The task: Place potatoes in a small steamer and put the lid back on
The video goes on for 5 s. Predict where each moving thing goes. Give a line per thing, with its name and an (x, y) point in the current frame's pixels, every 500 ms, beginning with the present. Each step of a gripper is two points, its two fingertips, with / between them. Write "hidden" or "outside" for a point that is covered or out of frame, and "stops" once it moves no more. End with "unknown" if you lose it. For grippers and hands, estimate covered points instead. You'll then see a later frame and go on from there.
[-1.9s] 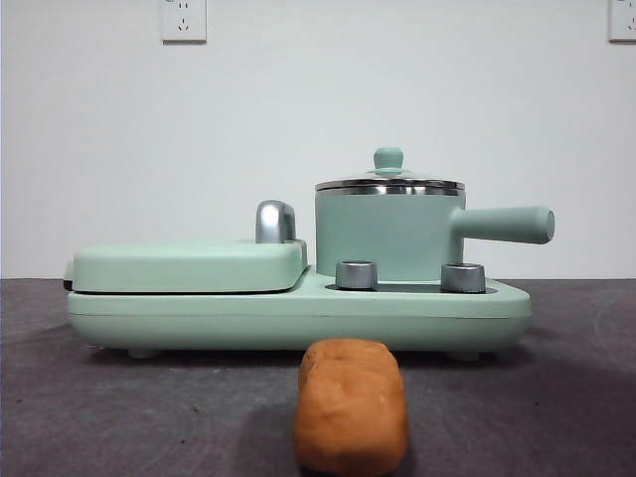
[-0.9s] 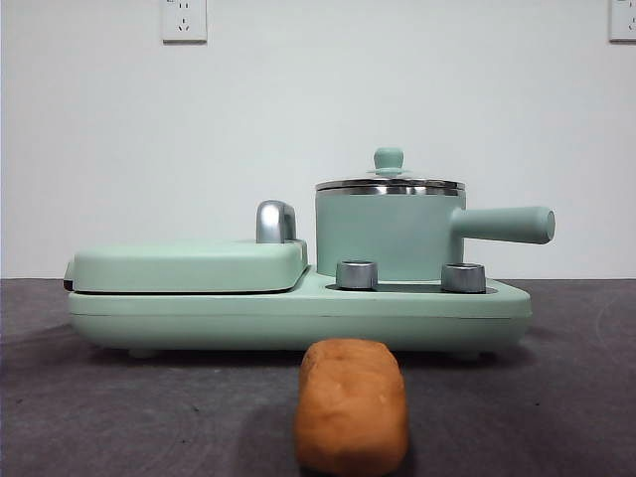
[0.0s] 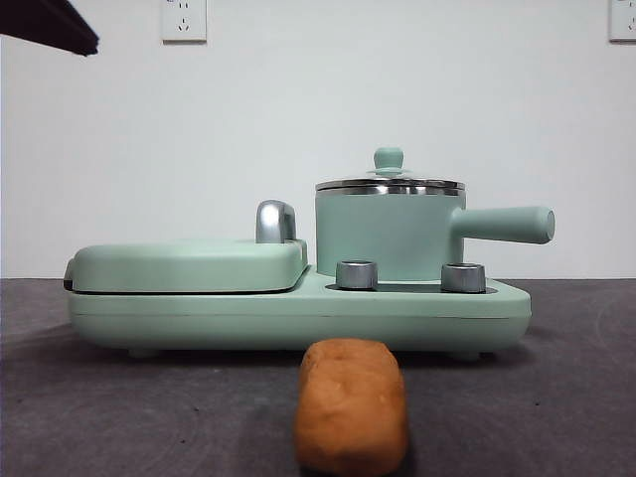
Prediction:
glass lid with green knob: (390, 179) (390, 179) (390, 179) (390, 179) (390, 179) (390, 179) (391, 178) (388, 141) (338, 101) (265, 72) (215, 85)
left gripper: (96, 50)/(124, 0) (119, 77)/(152, 0) (204, 69)/(251, 0) (316, 75)/(381, 16) (358, 119)/(426, 91) (367, 159)/(430, 144) (375, 168)/(415, 162) (374, 127)/(404, 123) (325, 84)/(354, 80) (253, 53)/(282, 50) (205, 67)/(233, 66)
right gripper: outside outside outside outside outside outside outside outside outside (456, 4)/(546, 88) (323, 213)/(443, 254)

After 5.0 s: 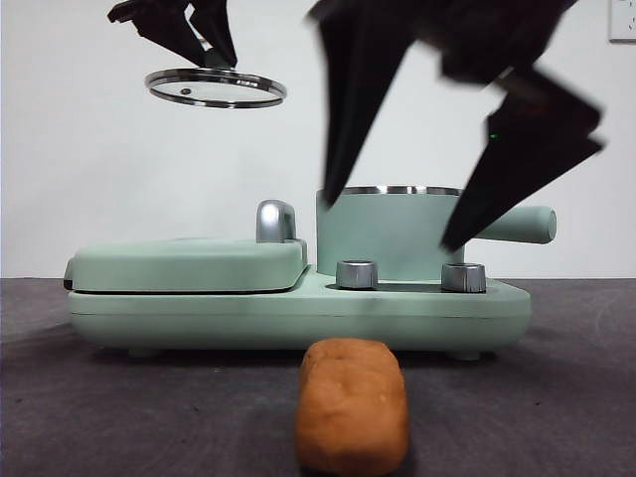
glass lid with green knob: (216, 84) (198, 87) (194, 87) (192, 87) (191, 87) (191, 87) (191, 87) (191, 87) (192, 87) (211, 87) (250, 82)
orange-brown potato: (351, 407) (351, 407) (353, 407) (341, 283) (350, 137) (373, 168) (390, 202) hidden hidden hidden hidden
left gripper: (206, 67)/(235, 66) (188, 70)/(216, 69) (184, 71)/(212, 70) (182, 71)/(210, 70) (182, 71)/(210, 70) (182, 71)/(210, 70) (182, 71)/(210, 70) (182, 71)/(210, 70) (182, 71)/(211, 70) (201, 68)/(230, 67) (238, 62)/(267, 61)
right gripper: (327, 207)/(446, 249) (280, 350)/(413, 364) (290, 410)/(406, 398) (292, 287)/(383, 278) (318, 135)/(381, 139) (349, 169)/(397, 168) (374, 200)/(411, 199) (371, 199)/(419, 202) (373, 116)/(430, 129) outside outside

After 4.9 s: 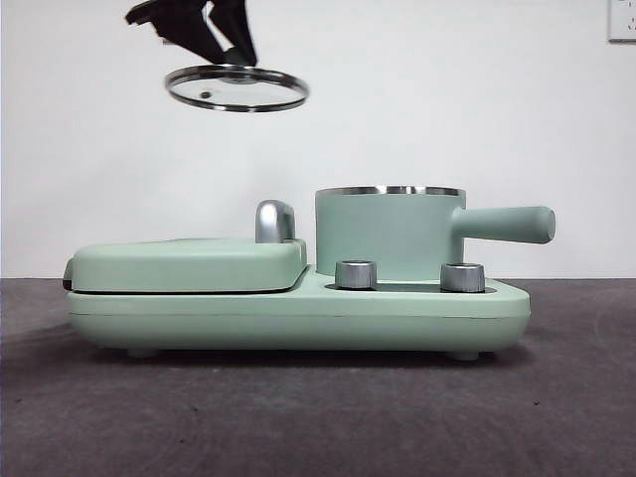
glass lid with green knob: (237, 85) (302, 71) (366, 92) (392, 140) (391, 177) stops
left gripper: (226, 66)/(254, 65) (289, 48)/(318, 46) (351, 71)/(382, 67) (378, 125)/(408, 120) (378, 167)/(407, 164) (375, 168)/(405, 165) (364, 163)/(413, 153) (281, 18)/(348, 0) outside outside outside

